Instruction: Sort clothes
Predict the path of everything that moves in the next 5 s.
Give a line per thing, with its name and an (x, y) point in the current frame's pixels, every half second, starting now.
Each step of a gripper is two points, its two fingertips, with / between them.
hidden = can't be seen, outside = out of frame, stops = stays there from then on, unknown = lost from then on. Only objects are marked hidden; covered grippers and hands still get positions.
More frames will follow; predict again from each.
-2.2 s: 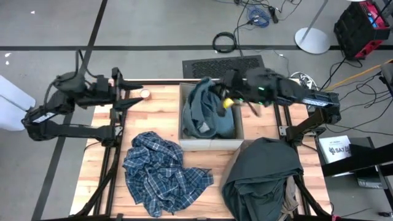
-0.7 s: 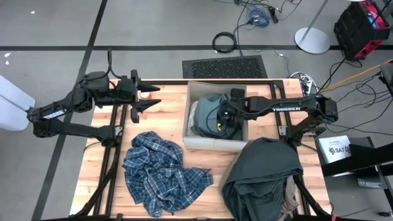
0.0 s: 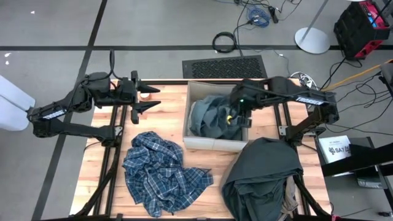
blue plaid shirt: (163, 175) (163, 175) (163, 175) (163, 175) (163, 175) (163, 175) (163, 175) (163, 175) (163, 175) (163, 175) (170, 179)
robot's left gripper: (160, 90)/(161, 101) (160, 91)/(161, 102) (161, 93)/(161, 105) (162, 92)/(162, 103) (162, 99)/(161, 110) (156, 138)/(150, 146) (154, 170)/(149, 178) (164, 189)/(161, 198) (163, 179)/(160, 188) (163, 180)/(160, 188) (169, 185)/(169, 186)
robot's right gripper: (235, 110)/(236, 104) (216, 111)/(217, 106) (218, 118)/(219, 116) (218, 123)/(217, 121) (217, 114)/(217, 112) (211, 153)/(210, 151) (206, 180)/(206, 177) stops

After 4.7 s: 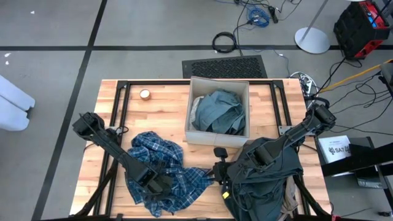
blue plaid shirt: (163, 175) (174, 182) (180, 182) (176, 173) (172, 169) (176, 172) (176, 169) (173, 163) (173, 160) (176, 163) (186, 171)
robot's left gripper: (164, 183)/(163, 185) (173, 185)/(173, 185) (165, 170)/(165, 170) (160, 158)/(160, 158) (156, 148)/(156, 148) (164, 188)/(164, 188) (165, 165)/(165, 165) (155, 133)/(155, 133) (155, 132)/(155, 132) (158, 147)/(158, 147) (175, 180)/(175, 180)
robot's right gripper: (207, 179)/(206, 176) (211, 177)/(210, 174) (208, 184)/(207, 181) (202, 182)/(201, 179) (209, 183)/(209, 172) (199, 181)/(198, 167) (198, 195)/(195, 182) (193, 190)/(190, 178) (188, 172)/(188, 166) (199, 182)/(199, 182) (189, 181)/(189, 181)

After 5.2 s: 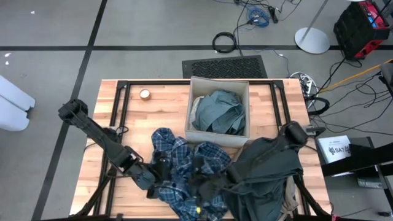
blue plaid shirt: (190, 174) (190, 175) (188, 175) (188, 175) (189, 173) (200, 168) (216, 145) (225, 142) (232, 144) (242, 140) (265, 112)
robot's left gripper: (172, 179)/(172, 179) (169, 178)/(168, 185) (160, 166)/(159, 175) (159, 159)/(158, 168) (159, 158)/(159, 167) (161, 161)/(160, 171) (165, 160)/(165, 169) (177, 159)/(178, 168) (195, 166)/(193, 174) (198, 173)/(198, 173) (184, 133)/(184, 133)
robot's right gripper: (182, 177)/(182, 177) (176, 174)/(176, 168) (178, 176)/(177, 165) (181, 172)/(181, 172) (184, 167)/(184, 167) (209, 144)/(209, 143) (243, 112)/(243, 112) (255, 102)/(255, 102) (258, 112)/(258, 111) (278, 113)/(278, 112) (336, 89)/(337, 88)

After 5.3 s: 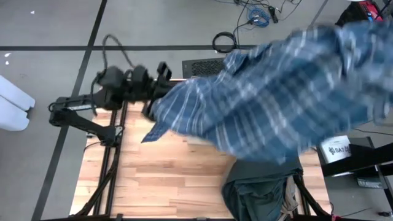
blue plaid shirt: (279, 95) (265, 54) (244, 53) (221, 59) (228, 64) (219, 73) (214, 83) (217, 95) (221, 102) (220, 104) (219, 107)
robot's left gripper: (185, 89)/(185, 89) (213, 64)/(213, 64) (215, 92)/(215, 92) (210, 98)/(210, 98) (211, 106)/(211, 106) (211, 106)/(211, 106) (204, 106)/(204, 106) (206, 101)/(206, 101) (203, 103)/(204, 106) (186, 90)/(187, 96) (174, 91)/(175, 99)
robot's right gripper: (350, 44)/(350, 43) outside outside outside (235, 13)/(235, 13) (210, 21)/(210, 21) (201, 41)/(201, 40) (232, 59)/(232, 59) (228, 77)/(228, 77) (218, 78)/(218, 78) (206, 93)/(206, 93)

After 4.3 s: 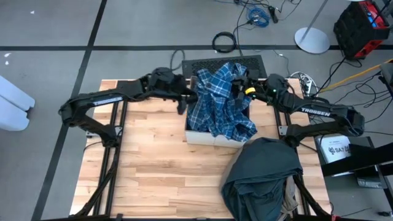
blue plaid shirt: (220, 103) (219, 106) (221, 111) (223, 114) stops
robot's left gripper: (196, 93)/(197, 99) (175, 89)/(176, 96) (176, 97)/(177, 105) (178, 99)/(179, 106) (182, 96)/(183, 104) (203, 98)/(205, 105) (203, 101)/(205, 108) (203, 96)/(205, 103) stops
robot's right gripper: (223, 79)/(223, 78) (209, 86)/(210, 86) (208, 104)/(208, 104) (209, 109)/(210, 108) (209, 100)/(213, 91) (227, 81)/(234, 74) (229, 90)/(235, 85) (221, 107)/(225, 104) (216, 116)/(219, 113) (215, 106)/(218, 103) (218, 99)/(222, 95)

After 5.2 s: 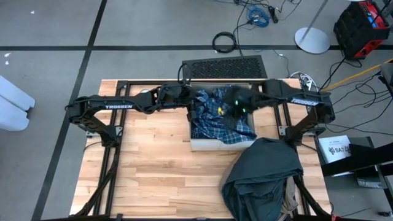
blue plaid shirt: (222, 115) (221, 113) (217, 106) (214, 99) stops
gray fabric bin: (223, 117) (222, 116) (218, 111) (213, 104) stops
robot's left gripper: (203, 95)/(205, 102) (203, 95)/(205, 102) (203, 95)/(205, 102) (202, 95)/(204, 103) (202, 95)/(204, 103) (186, 84)/(189, 91) (175, 84)/(179, 92) (175, 85)/(178, 93) (175, 85)/(179, 93) (176, 88)/(179, 95) (183, 104)/(183, 112)
robot's right gripper: (225, 115)/(228, 111) (234, 143)/(236, 138) (227, 126)/(230, 121) (226, 122)/(228, 116) (226, 117)/(229, 112) (214, 99)/(216, 94) (215, 111)/(216, 106) (217, 104)/(220, 99) (220, 98)/(222, 93) (219, 113)/(221, 108) (237, 163)/(238, 157)

